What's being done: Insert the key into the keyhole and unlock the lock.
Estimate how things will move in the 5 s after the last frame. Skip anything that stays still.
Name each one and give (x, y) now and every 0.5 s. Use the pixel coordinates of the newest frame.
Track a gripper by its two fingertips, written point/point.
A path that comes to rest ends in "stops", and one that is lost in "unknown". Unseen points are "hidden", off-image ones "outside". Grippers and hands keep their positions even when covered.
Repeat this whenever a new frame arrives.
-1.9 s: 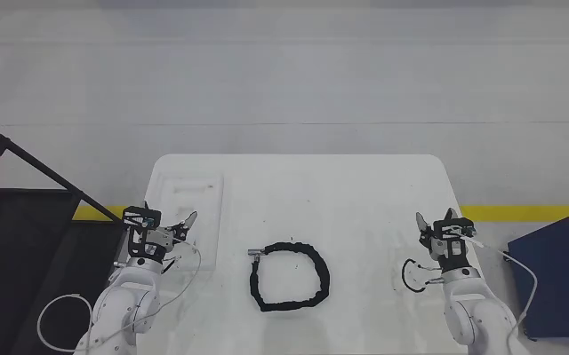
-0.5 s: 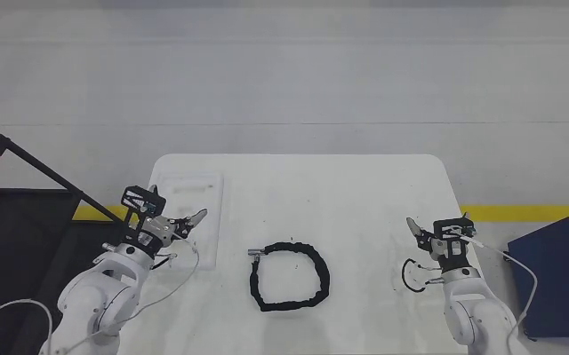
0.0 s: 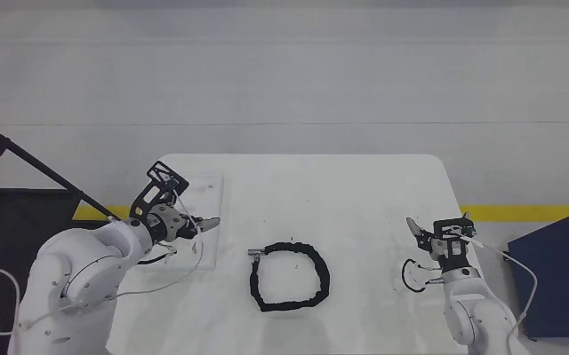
robot's left gripper: (177, 189)/(222, 223) (175, 200)/(217, 231) (173, 222)/(213, 248) (171, 229)/(210, 256) (174, 235)/(207, 257) (182, 242)/(201, 254) (189, 243)/(205, 254) (189, 242)/(204, 252) stops

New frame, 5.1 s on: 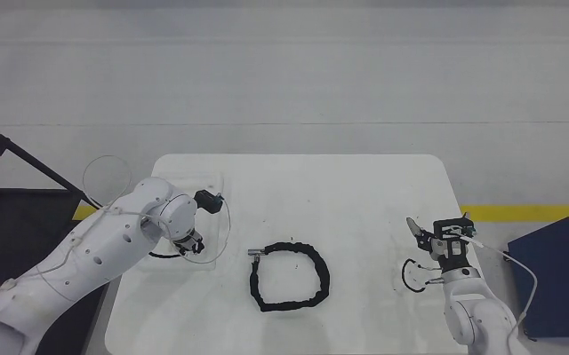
silver key with black head: hidden hidden hidden hidden (196, 224) (206, 227) (207, 225) stops
robot's left gripper: (189, 245)/(200, 254) (190, 249)/(198, 255) (192, 250)/(193, 250) (188, 228)/(188, 228) (195, 222)/(195, 223) (208, 239)/(208, 239) (206, 225)/(206, 225) stops
robot's right gripper: (405, 219)/(462, 212) (405, 219)/(462, 212) (405, 219)/(462, 212) (405, 219)/(462, 212) (405, 219)/(462, 212) (405, 219)/(462, 212) (405, 219)/(462, 212) (414, 208)/(476, 197) (341, 218)/(374, 176) (291, 257)/(301, 208) (291, 257)/(301, 208)

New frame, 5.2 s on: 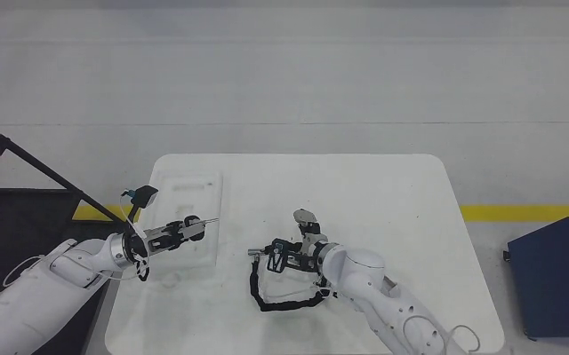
robot's right gripper: (291, 260)/(301, 211) (298, 273)/(300, 219) (283, 276)/(279, 225) (278, 247)/(278, 246) (276, 257)/(274, 236) (275, 255)/(274, 234) (275, 254)/(274, 236) (275, 244)/(275, 243) (271, 243)/(271, 242) (269, 248)/(269, 247) (293, 247)/(293, 245)

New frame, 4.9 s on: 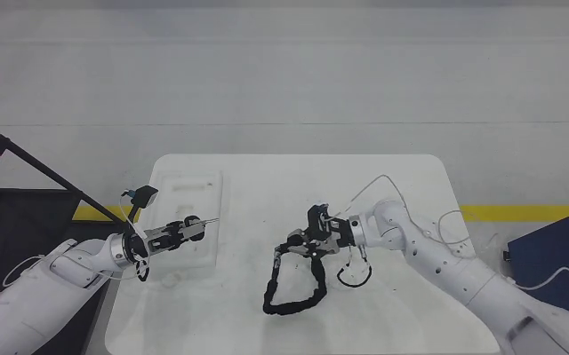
black fabric-covered chain lock: (295, 279) (301, 277) (303, 276) (304, 276) (304, 276) (304, 277) (299, 282) (286, 287) (277, 283) (283, 275) (283, 279)
robot's right gripper: (287, 246)/(287, 244) (288, 246)/(288, 244) (299, 243)/(299, 241) (297, 261)/(299, 231) (296, 257)/(298, 238) (296, 254)/(296, 249) (287, 248)/(287, 247) (264, 258)/(264, 257) (263, 259)/(263, 257) (275, 239)/(275, 238) (278, 242)/(277, 241)

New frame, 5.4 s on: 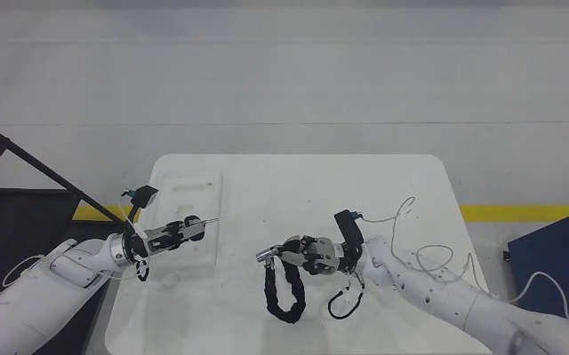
black fabric-covered chain lock: (283, 282) (280, 280) (292, 267) (292, 275) (293, 278) (287, 279) (278, 280) (277, 273) (276, 265) stops
silver key with black head: (204, 222) (204, 222) (204, 222) (206, 223) (220, 234) (232, 244) (238, 249) stops
robot's left gripper: (206, 225)/(206, 225) (206, 225)/(206, 225) (206, 225)/(206, 225) (206, 225)/(206, 225) (218, 236)/(218, 236) (237, 257)/(237, 257) (239, 253)/(239, 253) (236, 255)/(236, 255) (231, 250)/(231, 251) (235, 248)/(235, 249) (239, 250)/(239, 250)
robot's right gripper: (279, 252)/(279, 250) (279, 251)/(279, 250) (297, 237)/(296, 236) (295, 248)/(295, 247) (295, 248)/(295, 247) (295, 248)/(295, 247) (279, 248)/(279, 247) (275, 230)/(275, 229) stops

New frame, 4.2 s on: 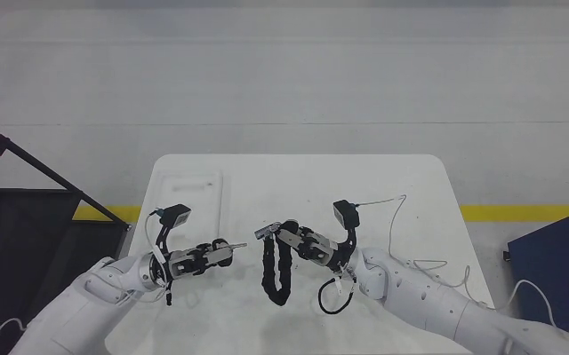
silver key with black head: (232, 247) (235, 247) (237, 245) (239, 242) (242, 240) (242, 239) (242, 239) (244, 239) (247, 237) (251, 235) (253, 231)
robot's left gripper: (233, 250)/(233, 250) (236, 248)/(236, 249) (239, 247)/(239, 247) (241, 245)/(241, 245) (242, 243)/(242, 243) (243, 242)/(243, 242) (243, 240)/(242, 241) (244, 241)/(244, 242) (248, 241)/(248, 241) (254, 238)/(254, 239) (253, 229)/(253, 229)

